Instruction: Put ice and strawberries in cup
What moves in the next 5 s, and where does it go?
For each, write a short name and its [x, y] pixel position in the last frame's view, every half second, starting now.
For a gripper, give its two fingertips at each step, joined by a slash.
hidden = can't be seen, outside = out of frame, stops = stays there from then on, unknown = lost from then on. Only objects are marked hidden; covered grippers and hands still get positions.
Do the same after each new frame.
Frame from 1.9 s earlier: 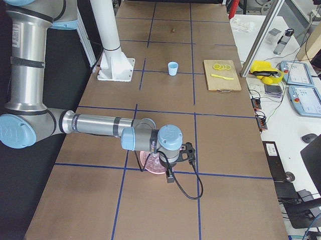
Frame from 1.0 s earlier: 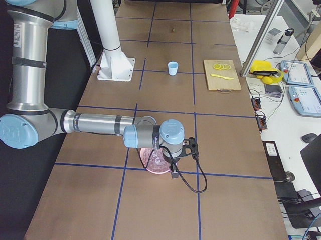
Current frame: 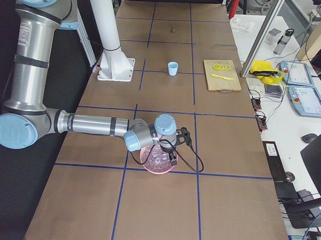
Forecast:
clear ice cube: [166, 158] [166, 158] [166, 158] [166, 158] [168, 157] [171, 150] [176, 130] [182, 110] [182, 88] [178, 70] [175, 64]
left gripper: [174, 164]/[166, 153] [171, 163]/[164, 152] [170, 163]/[163, 152] [169, 163]/[163, 153] [170, 160]/[166, 153] [172, 152]/[169, 148] [177, 132]/[175, 128] [183, 111]/[181, 108] [183, 89]/[182, 86] [178, 71]/[178, 68] [176, 65]/[175, 63]

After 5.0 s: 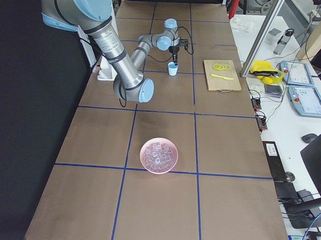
left gripper: [176, 65]/[175, 62] [173, 66]/[173, 63] [174, 69]/[174, 66] [179, 77]/[179, 70] [185, 92]/[182, 84] [184, 118]/[176, 108] [176, 140]/[165, 129] [172, 147]/[159, 137] [167, 152]/[153, 144] [164, 155]/[149, 148] [164, 155]/[149, 149]

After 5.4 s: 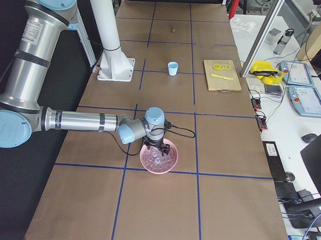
clear ice cube: [154, 155] [154, 155] [154, 155] [155, 153] [156, 150] [162, 139] [169, 125] [174, 110] [171, 91] [169, 73] hidden
left gripper: [164, 155]/[148, 149] [162, 156]/[148, 151] [160, 156]/[150, 153] [159, 155]/[152, 152] [159, 152]/[153, 149] [165, 140]/[160, 138] [171, 126]/[168, 124] [175, 111]/[172, 109] [172, 92]/[171, 90] [169, 74]/[169, 71] [169, 65]/[169, 62]

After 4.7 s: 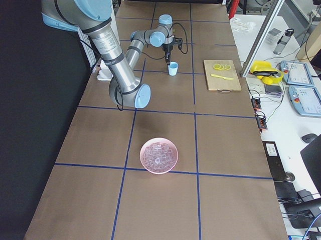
left gripper: [168, 65]/[168, 62] [169, 65]/[169, 62] [171, 65]/[171, 62] [172, 64]/[172, 62] [176, 68]/[175, 62] [175, 90]/[172, 83] [173, 116]/[168, 107] [169, 140]/[162, 130] [163, 159]/[154, 149] [163, 165]/[153, 156] [161, 164]/[154, 157]

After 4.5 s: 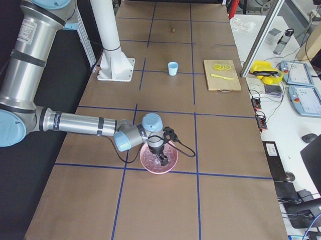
clear ice cube: [157, 161] [157, 161] [158, 160] [170, 142] [183, 109] [182, 86] [179, 68] [177, 66] [174, 64] [173, 63] hidden
left gripper: [163, 166]/[153, 155] [161, 164]/[154, 157] [160, 162]/[156, 158] [171, 144]/[168, 140] [183, 111]/[182, 108] [183, 87]/[182, 84] [179, 69]/[179, 66] [177, 67]/[177, 64] [174, 65]/[174, 62] [175, 64]/[175, 61] [183, 66]/[182, 60]

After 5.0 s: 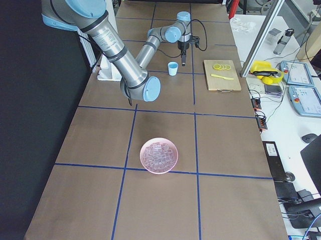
left gripper: [184, 66]/[183, 59] [186, 95]/[184, 87] [188, 124]/[185, 114] [191, 153]/[187, 141] [183, 164]/[178, 151] [174, 173]/[170, 160] [171, 176]/[167, 163] stops
right gripper: outside outside outside outside outside [176, 15]/[176, 11] [175, 19]/[175, 15] [174, 24]/[174, 20] [173, 29]/[173, 25] [173, 31]/[173, 27] [173, 31]/[173, 28]

